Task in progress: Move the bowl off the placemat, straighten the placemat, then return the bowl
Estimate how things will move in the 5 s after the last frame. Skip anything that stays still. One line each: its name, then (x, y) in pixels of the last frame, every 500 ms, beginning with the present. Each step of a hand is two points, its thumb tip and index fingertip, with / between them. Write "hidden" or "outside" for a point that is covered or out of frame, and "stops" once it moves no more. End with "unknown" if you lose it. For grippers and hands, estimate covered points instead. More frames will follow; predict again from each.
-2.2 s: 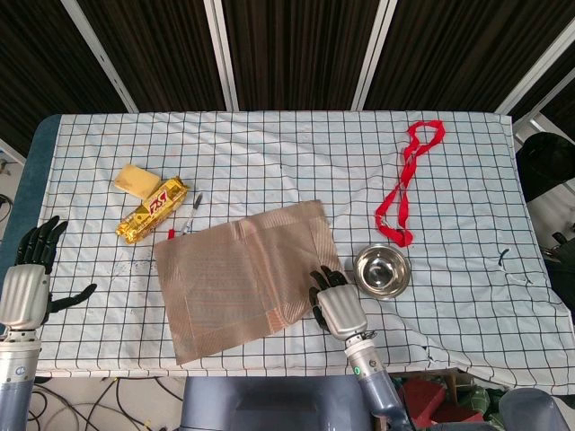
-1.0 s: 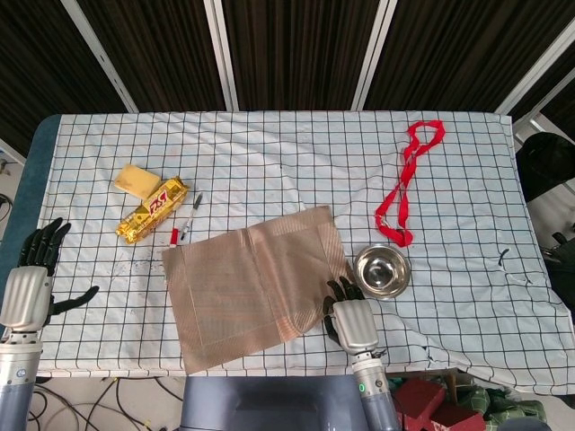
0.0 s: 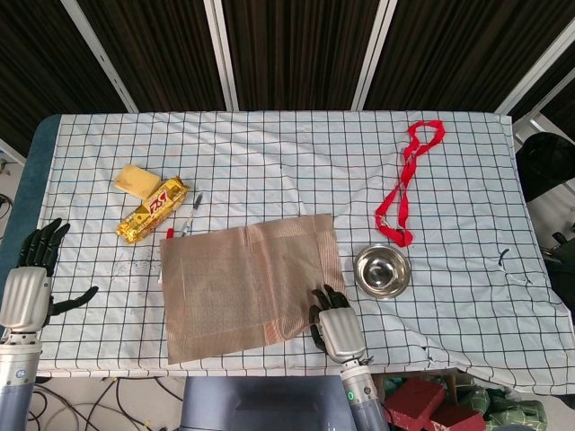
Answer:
left robot hand: (97, 288)/(69, 224) (97, 287)/(69, 224) (97, 288)/(70, 225) (103, 292)/(80, 229) (117, 300)/(106, 236) (161, 292)/(175, 245) (208, 294)/(231, 256) (240, 297)/(261, 263) (253, 296)/(269, 261) (257, 296)/(271, 262) (256, 297)/(272, 264)
right robot hand: (313, 307)/(314, 291) (310, 303)/(313, 285) (318, 316)/(317, 277) (364, 303)/(362, 250) (426, 279)/(433, 224) (445, 273)/(456, 217) (450, 269)/(463, 213) (451, 268)/(465, 212) (449, 270)/(462, 214) stops

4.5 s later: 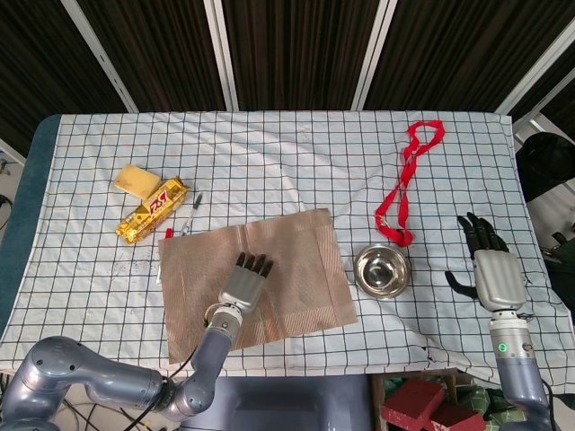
brown woven placemat: (253, 283) (253, 284) (254, 284) (254, 285) (257, 286) (261, 291) stops
left robot hand: (257, 296)/(271, 262) (256, 297)/(272, 264) (255, 296)/(273, 266) (254, 295)/(273, 267) (256, 298)/(279, 273) (260, 301)/(285, 278) (262, 301)/(286, 276) (264, 302)/(286, 276) (249, 305)/(283, 261) (190, 294)/(210, 237) (129, 289)/(129, 225)
right robot hand: (447, 272)/(458, 216) (447, 273)/(458, 217) (455, 266)/(461, 215) (464, 257)/(465, 213) (467, 254)/(471, 209) (468, 253)/(473, 209) (470, 253)/(474, 208) (470, 253)/(474, 208) (460, 260)/(474, 208) (443, 275)/(449, 233) (420, 293)/(418, 260)

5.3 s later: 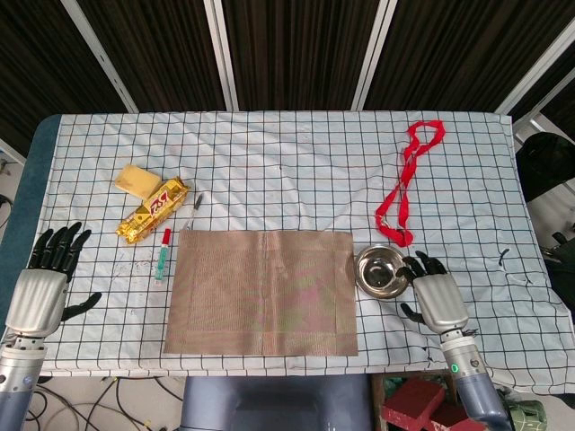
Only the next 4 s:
steel bowl: (382, 271) (382, 271) (382, 270) (382, 266) (371, 267) (323, 277) (281, 287) (273, 287) (273, 287)
left robot hand: (101, 294)/(90, 231) (93, 288)/(77, 224) (94, 288)/(78, 224) (95, 289)/(79, 225) (96, 289)/(81, 225) (97, 290)/(82, 225) stops
right robot hand: (402, 304)/(397, 274) (385, 305)/(388, 265) (382, 299)/(383, 262) (377, 293)/(375, 259) (364, 295)/(355, 261) (322, 306)/(308, 273) (282, 313)/(270, 282) (311, 307)/(299, 272) (383, 298)/(369, 245)

